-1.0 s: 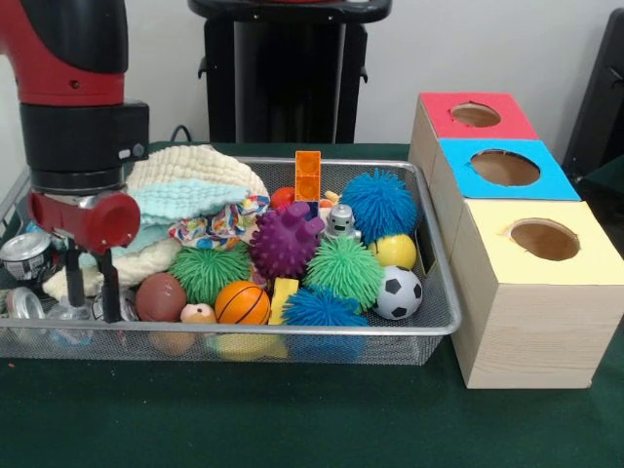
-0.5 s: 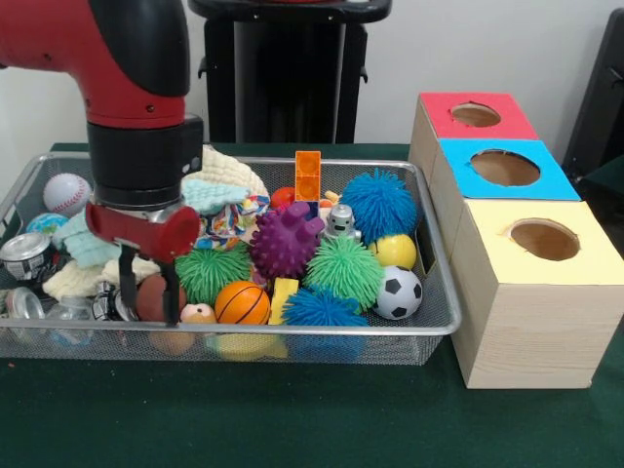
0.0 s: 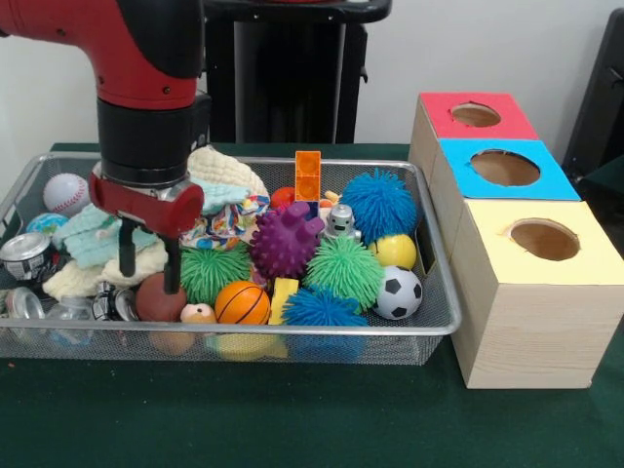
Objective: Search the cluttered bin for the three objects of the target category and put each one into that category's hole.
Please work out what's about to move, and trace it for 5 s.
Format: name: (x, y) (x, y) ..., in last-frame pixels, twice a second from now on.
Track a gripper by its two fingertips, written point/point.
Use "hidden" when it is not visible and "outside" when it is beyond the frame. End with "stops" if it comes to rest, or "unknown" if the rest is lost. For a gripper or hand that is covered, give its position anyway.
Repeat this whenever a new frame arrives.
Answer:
crushed clear plastic bottle: (70, 321) (70, 321) (70, 322) (65, 323) (55, 321) (54, 319) (66, 316) (75, 307) (75, 307) (72, 311) (71, 312)
crushed silver can: (19, 312) (19, 312) (19, 312) (15, 310) (10, 302) (8, 301) (17, 303) (21, 310) stops
gripper: (144, 282)/(111, 269) (101, 273)/(70, 258) (94, 313)/(65, 298) (79, 318)/(50, 303) (63, 321)/(34, 305) (54, 323)/(27, 307) (69, 311)/(43, 294) (85, 302)/(60, 286) (81, 304)/(59, 290) stops

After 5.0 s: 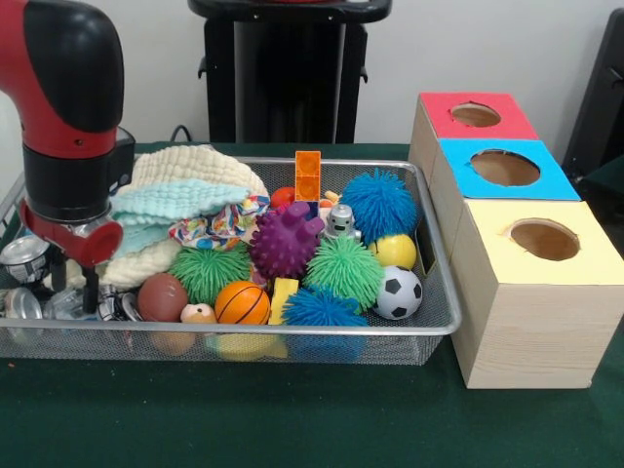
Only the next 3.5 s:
crushed clear plastic bottle: (71, 312) (75, 314) (66, 286) (38, 260) (45, 234) (94, 177) (134, 120) (187, 74)
gripper: (79, 308)/(57, 294) (81, 304)/(66, 295) (70, 276)/(54, 266) (41, 249)/(24, 239) (55, 214)/(40, 204) (99, 159)/(83, 151) (133, 106)/(113, 98) (189, 49)/(166, 43)

